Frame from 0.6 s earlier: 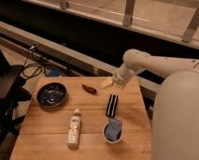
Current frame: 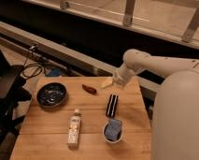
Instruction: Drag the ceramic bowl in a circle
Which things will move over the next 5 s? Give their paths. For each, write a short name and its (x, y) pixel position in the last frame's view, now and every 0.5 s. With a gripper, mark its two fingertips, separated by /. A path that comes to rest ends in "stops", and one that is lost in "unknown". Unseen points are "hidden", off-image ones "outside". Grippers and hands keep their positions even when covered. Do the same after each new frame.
robot's right gripper: (102, 89)/(120, 89) (102, 89)/(120, 89) (102, 89)/(120, 89) (102, 89)/(120, 89) (95, 86)/(112, 84) (86, 83)/(104, 80) (78, 82)/(96, 78) (72, 81)/(89, 76) (67, 82)/(85, 76) (62, 83)/(80, 77) (59, 85)/(76, 78)

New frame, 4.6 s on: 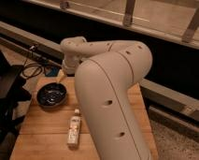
dark ceramic bowl: (52, 96) (51, 96) (51, 96) (50, 97) (50, 97) (49, 98) (48, 98) (48, 98) (47, 99) stops
robot's right gripper: (60, 83)/(78, 77) (58, 85)/(76, 78) (58, 87)/(75, 80) (58, 89)/(74, 82) (58, 92)/(74, 84) (59, 93)/(74, 85) (59, 93)/(75, 86) (59, 94)/(75, 86) (52, 98)/(67, 92) (54, 98)/(65, 93) (59, 95)/(61, 94)

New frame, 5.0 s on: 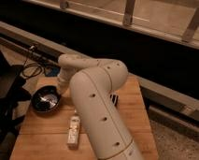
dark ceramic bowl: (46, 100) (48, 100) (50, 101) (52, 101) (54, 102) (56, 102) (58, 103) (60, 103) (61, 103) stops
robot's right gripper: (59, 95)/(61, 94) (63, 99)/(65, 98) (68, 97)/(69, 97) (68, 96)/(69, 96) (69, 97)/(71, 96) (72, 95)/(74, 95) (73, 94)/(74, 93) (70, 94)/(75, 92) (67, 95)/(78, 90) (71, 89)/(74, 88) (71, 89)/(74, 88)

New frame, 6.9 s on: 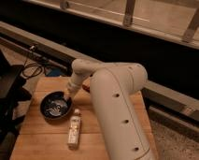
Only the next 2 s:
dark ceramic bowl: (56, 106) (59, 100) (62, 94) (62, 90) (53, 95)
robot's right gripper: (64, 101)/(71, 98) (67, 99)/(68, 99) (69, 90)/(70, 90) (76, 80)/(77, 80) (66, 84)/(67, 84)

